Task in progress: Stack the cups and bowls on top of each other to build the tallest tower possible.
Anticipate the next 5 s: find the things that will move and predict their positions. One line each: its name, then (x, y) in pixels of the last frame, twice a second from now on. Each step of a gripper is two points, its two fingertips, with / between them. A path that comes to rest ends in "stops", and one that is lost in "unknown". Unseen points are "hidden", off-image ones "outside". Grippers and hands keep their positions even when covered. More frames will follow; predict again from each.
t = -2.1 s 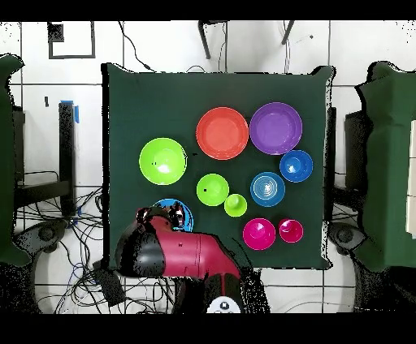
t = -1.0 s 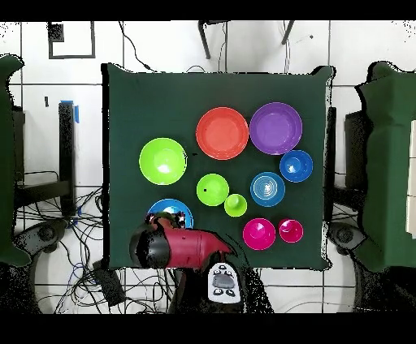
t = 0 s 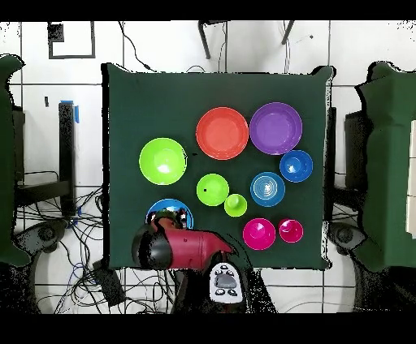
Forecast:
gripper: (167, 209)/(180, 209) (169, 206)/(182, 206) (172, 204)/(185, 204) (176, 204)/(189, 204) (179, 203)/(192, 203) (178, 205)/(191, 205) (187, 200)/(200, 201) (196, 188)/(209, 190) (199, 182)/(212, 183) (210, 180)/(223, 180) (219, 182)/(232, 182)

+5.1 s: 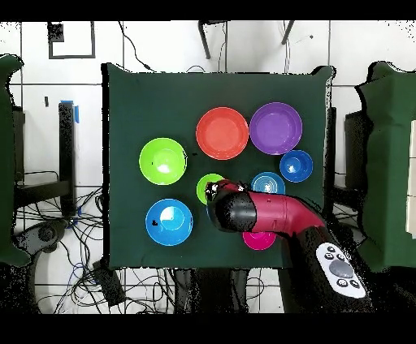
gripper: (219, 184)/(232, 184) (213, 186)/(226, 185) (217, 178)/(230, 177) (228, 161)/(242, 161) (237, 160)/(250, 160) (242, 172)/(254, 172) (246, 177)/(258, 176) (251, 185)/(263, 184) (253, 194)/(265, 192) (254, 194)/(264, 193) (257, 192)/(257, 192)

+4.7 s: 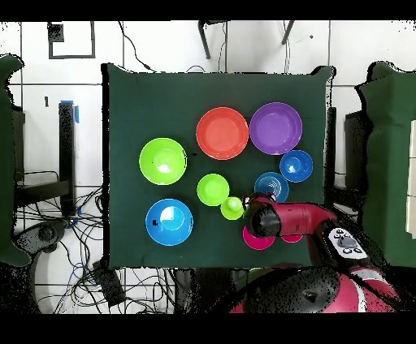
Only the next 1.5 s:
translucent blue bowl: (272, 189) (276, 189) (275, 180) (260, 172)
gripper: (256, 194)/(259, 193) (258, 190)/(258, 190) (258, 181)/(258, 181) (245, 173)/(245, 173)

